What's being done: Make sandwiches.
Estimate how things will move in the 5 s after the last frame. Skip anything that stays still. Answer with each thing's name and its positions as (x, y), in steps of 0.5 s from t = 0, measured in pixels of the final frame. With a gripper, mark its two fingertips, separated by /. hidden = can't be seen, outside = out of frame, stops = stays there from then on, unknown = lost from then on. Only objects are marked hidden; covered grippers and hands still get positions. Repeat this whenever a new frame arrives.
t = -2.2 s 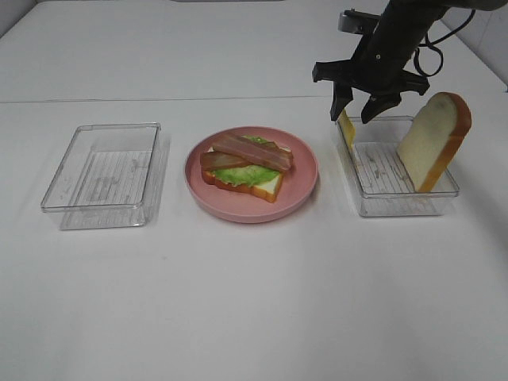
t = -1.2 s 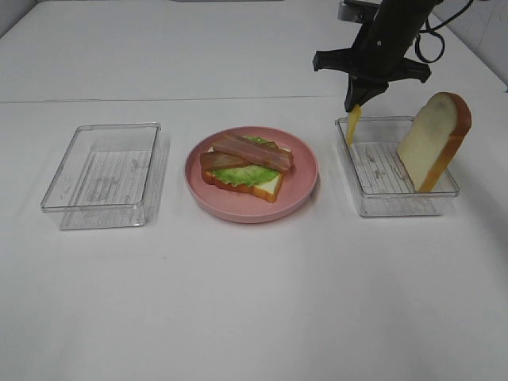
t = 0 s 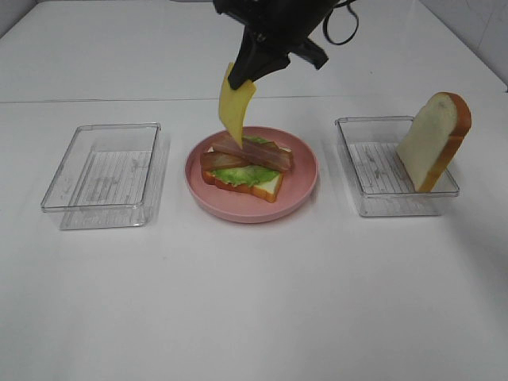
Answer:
yellow cheese slice: (235, 104) (239, 126) (242, 148) (247, 158) stops
white bread slice: (434, 142) (434, 142) (434, 142) (434, 142) (434, 142) (434, 142) (434, 142) (434, 142) (434, 142) (428, 133) (379, 96)
black robot gripper: (233, 87)/(241, 83) (242, 110)/(251, 107) (251, 134)/(260, 130) (256, 127)/(288, 125) (300, 80)/(352, 80) (354, 59)/(409, 59) (382, 81)/(436, 83) (410, 102)/(463, 106) (428, 121)/(467, 121) (435, 111)/(454, 104) (394, 71)/(418, 69)

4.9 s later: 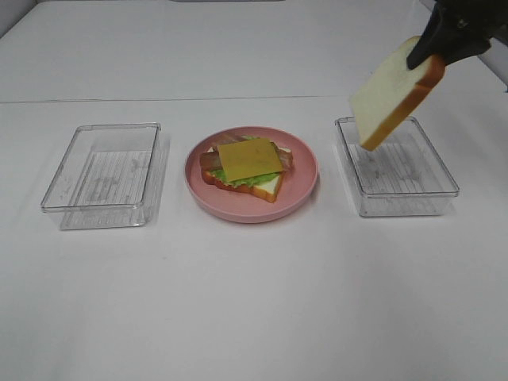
white bread slice: (395, 93) (272, 116) (238, 131) (238, 141) (242, 150) stops
black robot gripper: (410, 67)/(435, 64) (288, 97)/(310, 102) (254, 115)/(275, 124) (250, 121)/(280, 140) (249, 126)/(290, 155) (298, 130)/(352, 143) outside outside outside outside outside

